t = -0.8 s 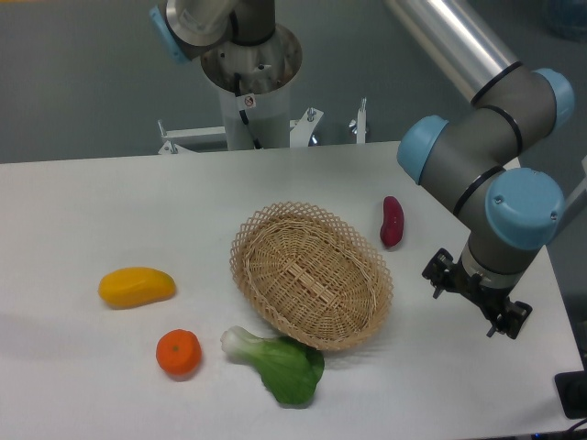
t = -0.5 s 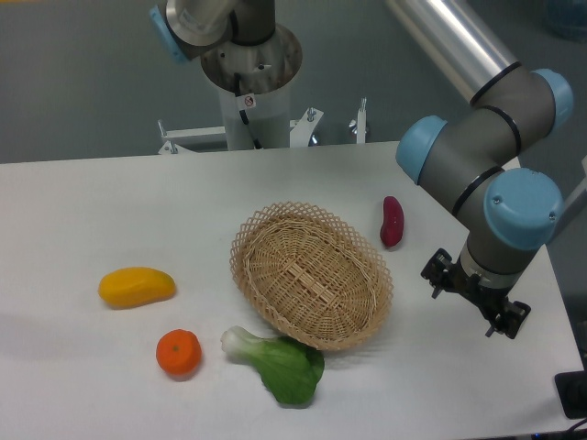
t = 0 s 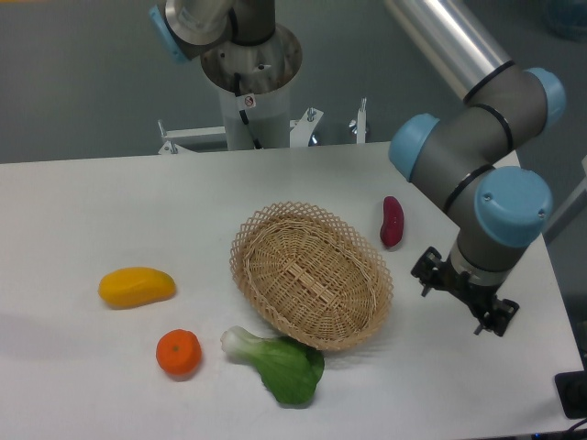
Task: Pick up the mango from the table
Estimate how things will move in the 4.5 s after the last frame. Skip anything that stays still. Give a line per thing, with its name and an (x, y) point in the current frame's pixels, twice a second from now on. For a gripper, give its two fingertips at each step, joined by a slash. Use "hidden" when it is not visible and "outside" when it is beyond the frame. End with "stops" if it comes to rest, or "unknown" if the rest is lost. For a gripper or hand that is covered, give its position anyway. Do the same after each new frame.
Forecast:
yellow mango: (137, 287) (137, 287) (137, 287) (137, 287) (137, 287) (135, 287) (132, 286) (204, 293) (284, 302) (364, 310)
gripper: (477, 329)/(429, 294) (384, 314)/(341, 278) (254, 324)/(225, 282) (188, 307)/(168, 266) (153, 295)/(134, 255) (147, 300)/(128, 261) (137, 292)/(130, 280) (172, 293)/(162, 280) (274, 309)/(259, 299) (383, 311)/(365, 302)

